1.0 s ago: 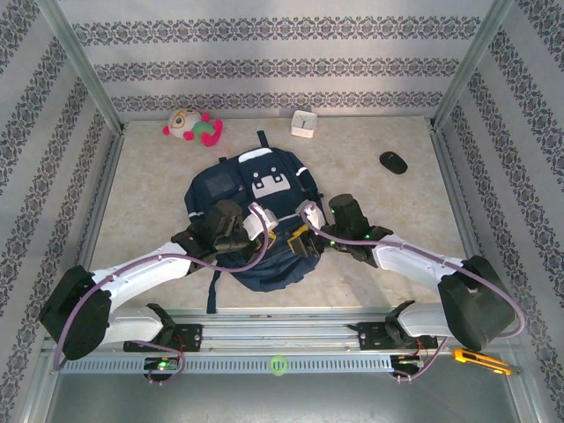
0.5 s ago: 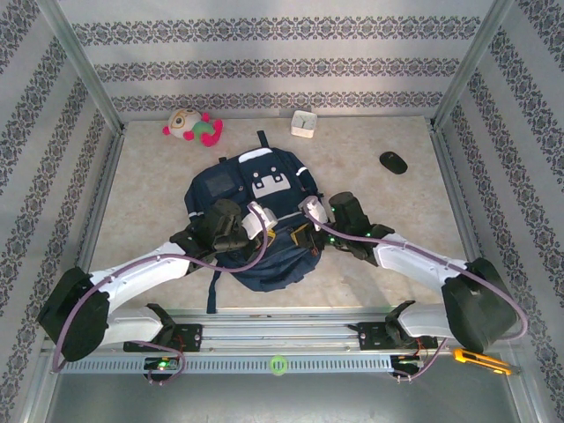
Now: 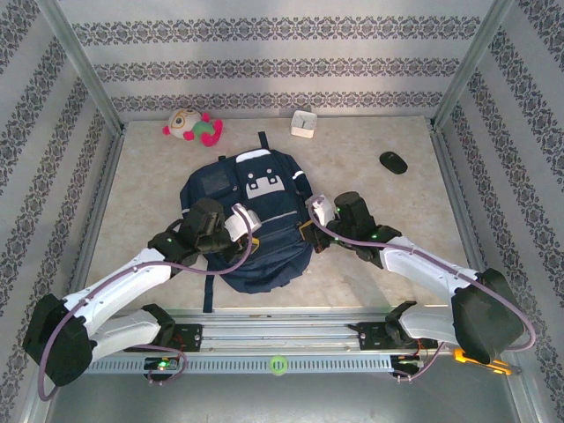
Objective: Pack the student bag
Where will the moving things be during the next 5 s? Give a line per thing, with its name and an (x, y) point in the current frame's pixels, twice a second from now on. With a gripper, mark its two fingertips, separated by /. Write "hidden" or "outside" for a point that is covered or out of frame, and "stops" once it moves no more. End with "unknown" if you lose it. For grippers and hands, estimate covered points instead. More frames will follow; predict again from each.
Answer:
navy blue backpack: (248, 219) (248, 219) (251, 221) (254, 224) (257, 227) (259, 226) (260, 226) (262, 224) (265, 219) (275, 218) (285, 216)
robot's left gripper: (251, 231)/(257, 241) (272, 219)/(283, 238) (276, 237)/(276, 238) (273, 240)/(273, 241) (285, 242)/(285, 243) (285, 245)/(285, 246) (279, 233)/(285, 255) (223, 218)/(247, 220) (238, 230)/(254, 230) (245, 223)/(262, 223) (235, 225)/(255, 226)
robot's right gripper: (301, 229)/(301, 229) (299, 231)/(299, 231) (303, 225)/(303, 225) (297, 222)/(297, 222) (312, 225)/(313, 225) (311, 228)/(311, 228) (320, 214)/(334, 213) (302, 219)/(320, 217) (312, 229)/(324, 231) (319, 233)/(331, 235) (317, 247)/(331, 249)

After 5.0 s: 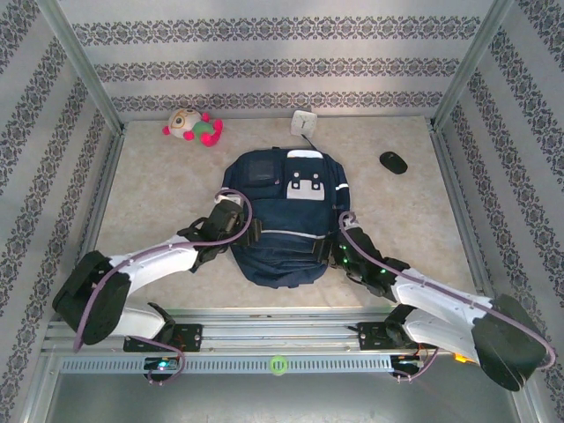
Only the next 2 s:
robot's left gripper: (235, 225)/(255, 226) (176, 180)/(212, 183) (161, 209)/(193, 212) (166, 199)/(196, 199) (165, 196)/(196, 196)
robot's right gripper: (317, 246)/(331, 249) (349, 208)/(378, 212) (369, 206)/(399, 206) (362, 195)/(390, 194) (362, 193)/(391, 192)

